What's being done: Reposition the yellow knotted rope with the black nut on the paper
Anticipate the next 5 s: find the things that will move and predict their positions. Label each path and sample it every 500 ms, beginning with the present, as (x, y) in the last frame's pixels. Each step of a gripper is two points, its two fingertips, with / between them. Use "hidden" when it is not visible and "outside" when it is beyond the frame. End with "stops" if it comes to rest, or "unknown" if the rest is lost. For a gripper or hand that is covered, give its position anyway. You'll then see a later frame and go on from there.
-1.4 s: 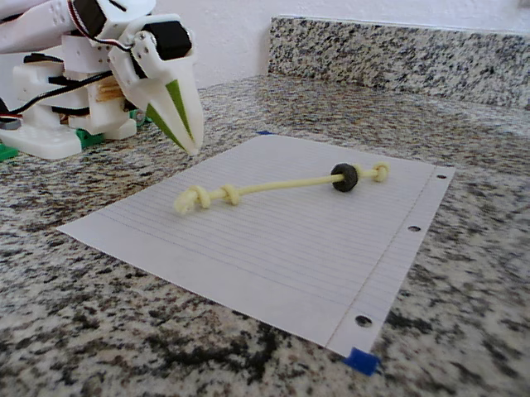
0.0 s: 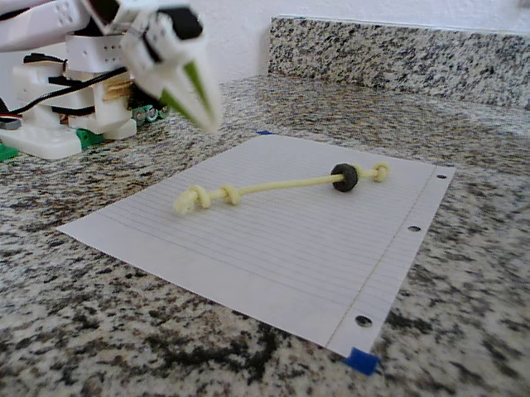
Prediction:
yellow knotted rope: (277, 185) (277, 185) (277, 185) (277, 185) (277, 185) (277, 185) (277, 185) (277, 186) (277, 186) (277, 186) (305, 148)
black hex nut: (344, 178) (344, 178) (344, 178) (344, 178) (344, 178) (344, 178) (344, 178) (344, 178) (344, 178) (344, 178) (351, 152)
white and green gripper: (210, 132)/(218, 129) (283, 98)/(294, 91) (356, 64)/(370, 53) (378, 80)/(399, 71) (367, 128)/(396, 126) (363, 149)/(394, 149) (362, 162)/(394, 163) (363, 167)/(391, 169) (363, 170)/(389, 173) (364, 174)/(386, 177) outside

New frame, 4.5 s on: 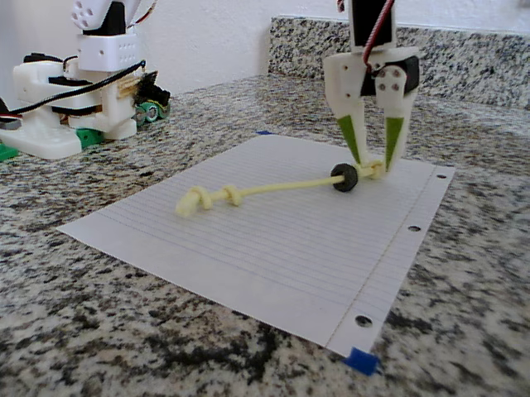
yellow knotted rope: (277, 186) (305, 148) (333, 111) (361, 73) (222, 113) (158, 143) (196, 159) (203, 171) (198, 183) (195, 190) (195, 190)
black hex nut: (344, 178) (351, 152) (357, 127) (364, 101) (232, 174) (159, 214) (176, 206) (189, 200) (193, 201) stops
white and green gripper: (364, 174)/(386, 177) outside outside outside outside outside (242, 59)/(264, 54) (237, 97)/(258, 90) (216, 124)/(241, 114) (193, 150)/(219, 141) (170, 172)/(189, 174)

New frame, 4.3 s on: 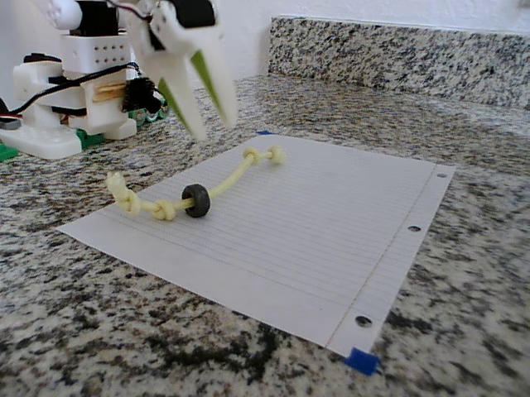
yellow knotted rope: (195, 190) (195, 190) (195, 190) (194, 190) (194, 189) (189, 180) (169, 139) (140, 110) (79, 129) (124, 143) (196, 156)
black hex nut: (195, 201) (195, 201) (195, 201) (195, 201) (193, 199) (189, 192) (178, 162) (153, 145) (70, 184) (115, 194) (192, 197)
white and green gripper: (203, 141)/(231, 128) (179, 163)/(201, 161) (156, 186)/(171, 193) (135, 205)/(145, 219) (129, 206)/(138, 219) (119, 192)/(129, 200) (100, 116)/(116, 109) (84, 55)/(106, 36) outside outside (259, 82)/(266, 75)

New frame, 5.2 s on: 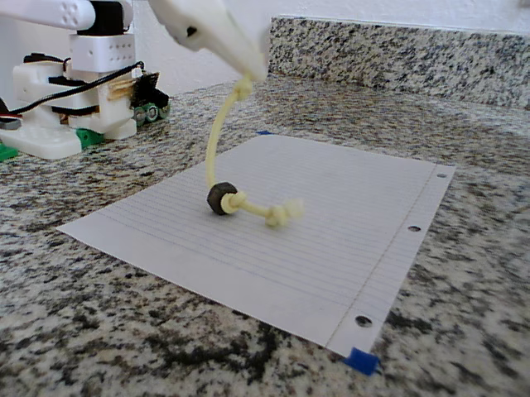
yellow knotted rope: (225, 161) (235, 166) (244, 170) (246, 172) (246, 173) (247, 174) stops
black hex nut: (223, 198) (225, 191) (228, 184) stops
white and green gripper: (259, 82)/(266, 75) (267, 86)/(278, 74) (275, 89)/(290, 72) (268, 103)/(281, 88) (256, 118)/(266, 109) (245, 133)/(251, 129) (249, 149)/(254, 145) (264, 157)/(271, 152) (282, 163)/(290, 158) (299, 169)/(309, 163) (267, 188)/(277, 184)

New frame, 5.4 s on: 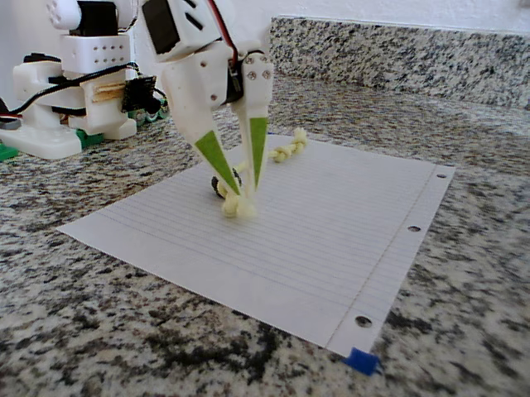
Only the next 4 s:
white and green gripper: (242, 204)/(252, 201) (256, 134)/(265, 127) (271, 64)/(278, 53) (254, 65)/(261, 56) (218, 114)/(224, 109) (194, 147)/(200, 144) (190, 155)/(196, 152) stops

